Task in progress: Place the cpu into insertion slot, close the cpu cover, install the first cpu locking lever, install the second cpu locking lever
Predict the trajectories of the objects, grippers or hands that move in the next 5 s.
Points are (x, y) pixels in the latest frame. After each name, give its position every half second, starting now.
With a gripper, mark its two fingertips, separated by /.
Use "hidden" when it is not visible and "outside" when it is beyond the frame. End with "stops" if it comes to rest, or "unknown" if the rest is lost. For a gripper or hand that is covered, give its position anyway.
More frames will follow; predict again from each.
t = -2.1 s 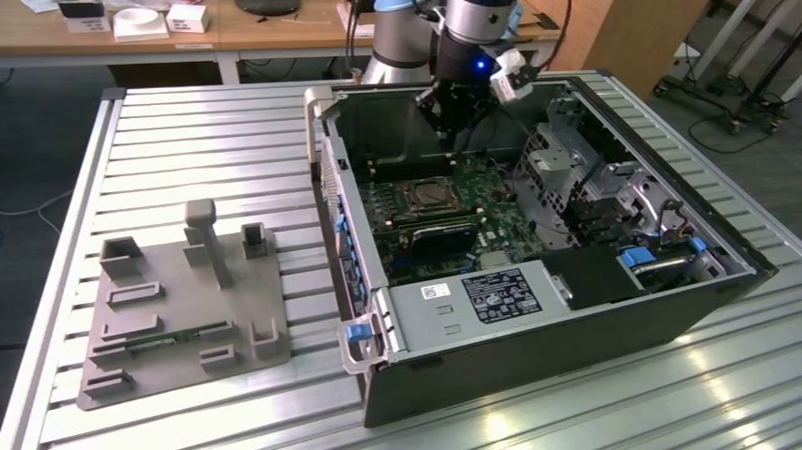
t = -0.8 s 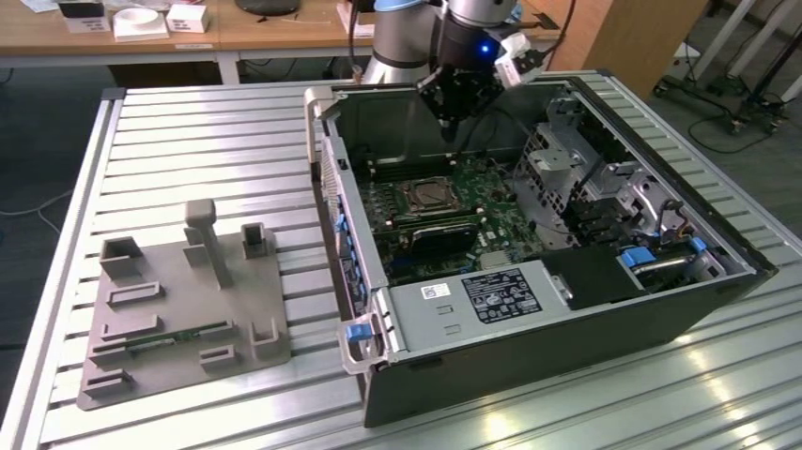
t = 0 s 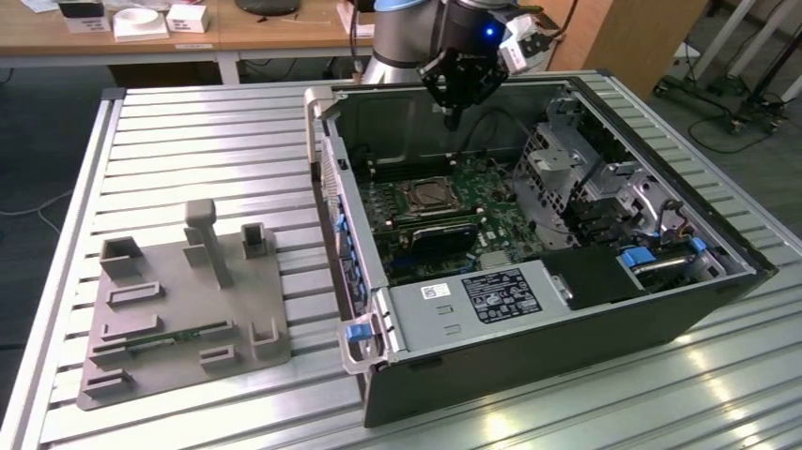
gripper: (451, 126)/(451, 126) (452, 125)/(452, 125) (451, 114)/(451, 114) (450, 103)/(450, 103) (450, 103)/(450, 103) (450, 103)/(450, 103) (450, 103)/(450, 103) (451, 106)/(451, 106) (456, 110)/(456, 110) (458, 115)/(458, 115) (458, 122)/(458, 122)

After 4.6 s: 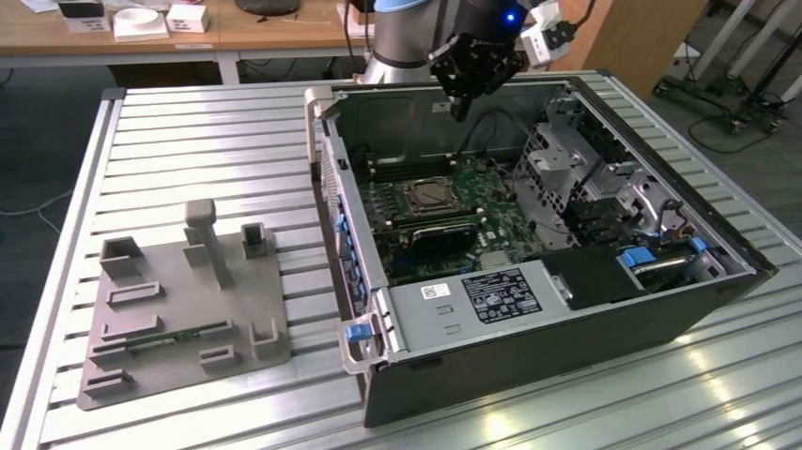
gripper: (458, 116)/(458, 116) (458, 123)/(458, 123) (457, 130)/(457, 130) (456, 136)/(456, 136) (455, 143)/(455, 143) (453, 149)/(453, 149) (452, 150)/(452, 150) (452, 150)/(452, 150) (453, 155)/(452, 155) (452, 161)/(452, 161) (446, 167)/(446, 167)

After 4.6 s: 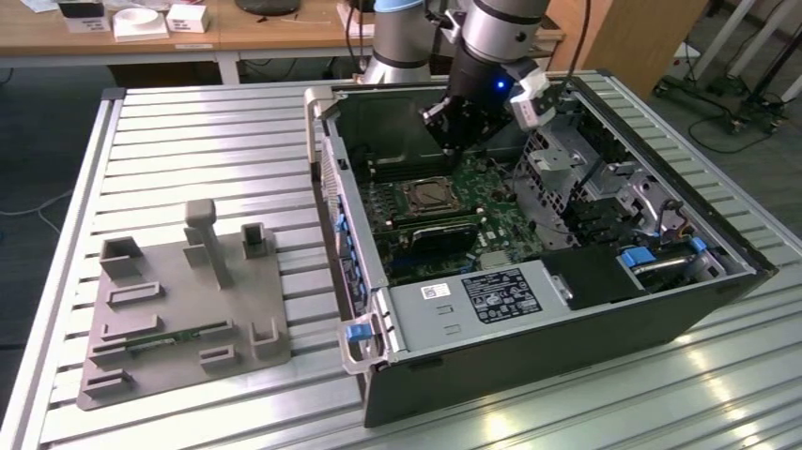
gripper: (451, 162)/(451, 162) (445, 168)/(444, 168) (438, 173)/(438, 173) (435, 177)/(434, 177) (434, 179)/(434, 179) (434, 180)/(434, 180) (434, 181)/(434, 181) (435, 183)/(435, 183) (433, 186)/(433, 186) (429, 189)/(429, 189) (427, 192)/(427, 192)

